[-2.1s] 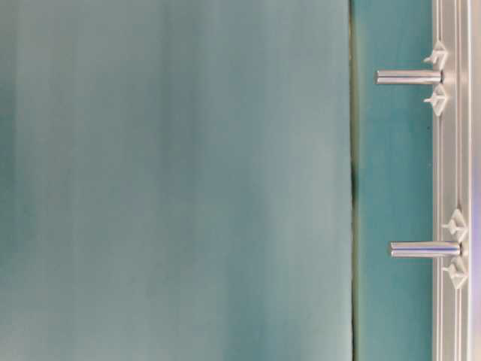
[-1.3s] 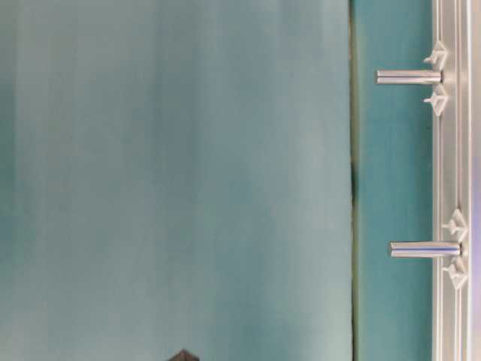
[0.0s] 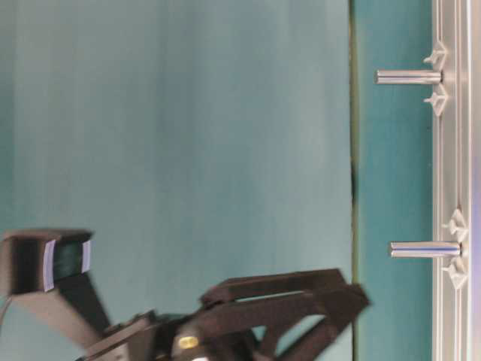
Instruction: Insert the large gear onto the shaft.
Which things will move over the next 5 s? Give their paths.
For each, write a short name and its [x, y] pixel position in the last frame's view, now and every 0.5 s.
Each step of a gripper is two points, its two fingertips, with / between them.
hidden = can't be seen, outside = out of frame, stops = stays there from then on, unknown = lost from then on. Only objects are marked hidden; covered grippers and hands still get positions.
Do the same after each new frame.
black robot gripper: [366, 295]/[343, 277] [435, 292]/[396, 275] [479, 303]/[464, 279] outside outside outside outside outside outside outside outside

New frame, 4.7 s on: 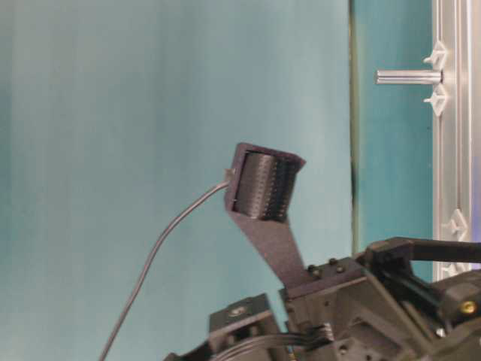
large blue gear: hidden hidden [325, 119] [311, 87] [329, 71] [365, 78] [374, 77] [379, 72] [381, 71] [380, 72] [378, 80]
black robot gripper: outside outside [319, 119]/[305, 120] [304, 83]/[294, 87] [322, 62]/[313, 66] [363, 69]/[354, 71] [371, 64]/[362, 67] [376, 56]/[367, 60] [377, 53]/[368, 57] [377, 55]/[367, 59] [375, 68]/[365, 71]

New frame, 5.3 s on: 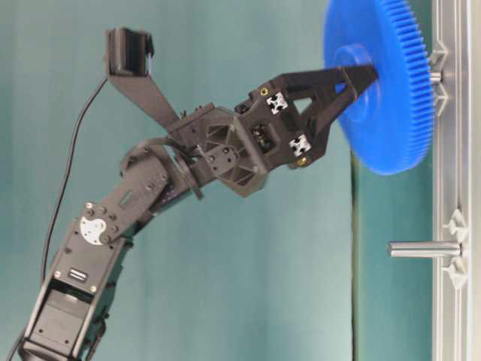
black robot gripper: [376, 72]/[365, 74] [367, 57]/[359, 60] [370, 45]/[361, 51] [375, 41]/[365, 47] [375, 47]/[365, 52] [368, 55]/[359, 58] [339, 59]/[334, 61] [344, 60]/[339, 62] [350, 58]/[345, 61] [350, 66]/[346, 69] [346, 67]/[342, 70]

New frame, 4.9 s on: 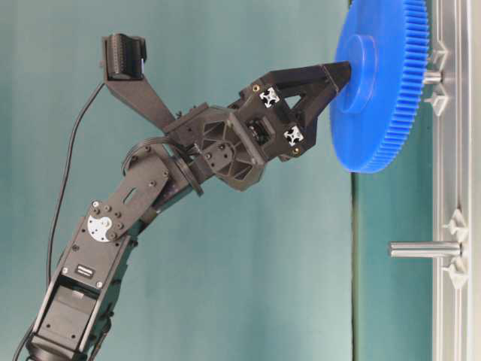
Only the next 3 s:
black robot gripper: [349, 69]/[346, 71] [330, 58]/[326, 61] [342, 33]/[337, 36] [353, 44]/[348, 47] [358, 67]/[353, 69] [358, 63]/[354, 65] [353, 47]/[349, 50]

